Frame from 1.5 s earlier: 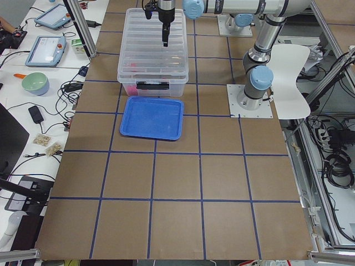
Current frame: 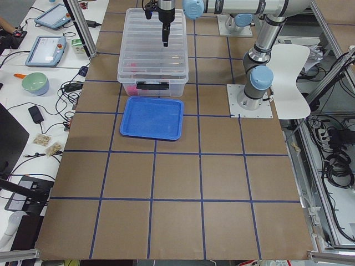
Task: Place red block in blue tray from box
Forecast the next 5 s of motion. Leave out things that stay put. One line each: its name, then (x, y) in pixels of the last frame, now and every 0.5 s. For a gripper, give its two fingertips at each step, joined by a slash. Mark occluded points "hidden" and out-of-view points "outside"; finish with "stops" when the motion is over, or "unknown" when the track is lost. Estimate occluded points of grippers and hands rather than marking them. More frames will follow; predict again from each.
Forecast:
clear plastic box lid: (154, 43) (154, 42) (154, 42) (154, 41) (154, 38) (154, 33) (155, 27) (155, 24) (155, 20) stops
robot's left gripper: (166, 46)/(167, 36) (166, 47)/(167, 36) (166, 47)/(168, 36) (166, 47)/(167, 36) (166, 47)/(167, 36) (166, 47)/(167, 36) (166, 47)/(167, 36) (166, 49)/(168, 38) (161, 56)/(164, 45) (162, 69)/(166, 58) (164, 75)/(168, 65)
robot's right gripper: outside (159, 5)/outside (158, 10)/(160, 2) (159, 12)/(160, 5) (158, 10)/(160, 3) (158, 6)/outside (158, 0)/outside outside outside outside outside

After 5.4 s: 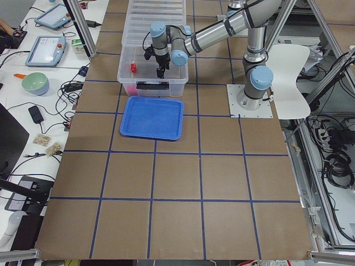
red block: hidden hidden hidden hidden (157, 76) (153, 87) (150, 97) (150, 106) (150, 115) (150, 118) (150, 118)
robot's left gripper: (163, 80)/(168, 70) (164, 84)/(169, 74) (165, 84)/(167, 79) (163, 82)/(165, 78) (158, 72)/(159, 68) (154, 73)/(155, 68) (151, 99)/(152, 93) (151, 116)/(152, 112) (150, 119)/(151, 113) (147, 113)/(150, 100) (150, 83)/(153, 71)

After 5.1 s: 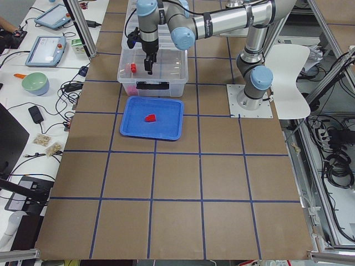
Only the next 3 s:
clear plastic box lid: (155, 22) (155, 28) (154, 34) (154, 41) (153, 42) stops
robot's left gripper: (150, 75)/(154, 63) (155, 56)/(158, 44) (157, 51)/(161, 40) stops
robot's right gripper: outside outside (162, 2)/outside (161, 8)/(165, 0) (161, 10)/(165, 3) (160, 5)/outside outside

